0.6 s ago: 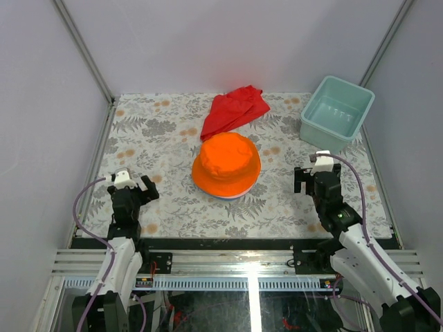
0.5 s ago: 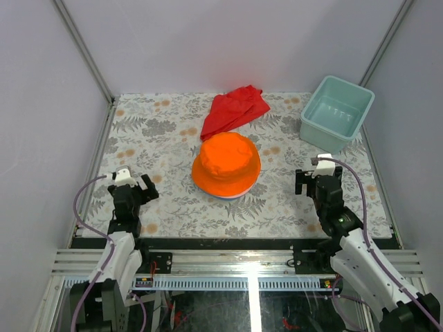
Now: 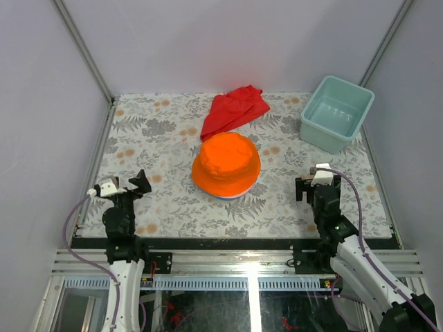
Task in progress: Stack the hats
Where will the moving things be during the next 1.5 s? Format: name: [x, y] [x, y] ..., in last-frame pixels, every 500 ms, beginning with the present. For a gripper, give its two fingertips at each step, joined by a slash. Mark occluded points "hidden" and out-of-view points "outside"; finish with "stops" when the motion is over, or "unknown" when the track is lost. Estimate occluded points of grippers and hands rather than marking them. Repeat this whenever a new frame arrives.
robot's left gripper: [120, 177]/[143, 170] [126, 179]/[149, 173] [126, 180]/[149, 174] [129, 181]/[151, 176]
robot's right gripper: [302, 184]/[326, 182] [306, 181]/[331, 182] stops

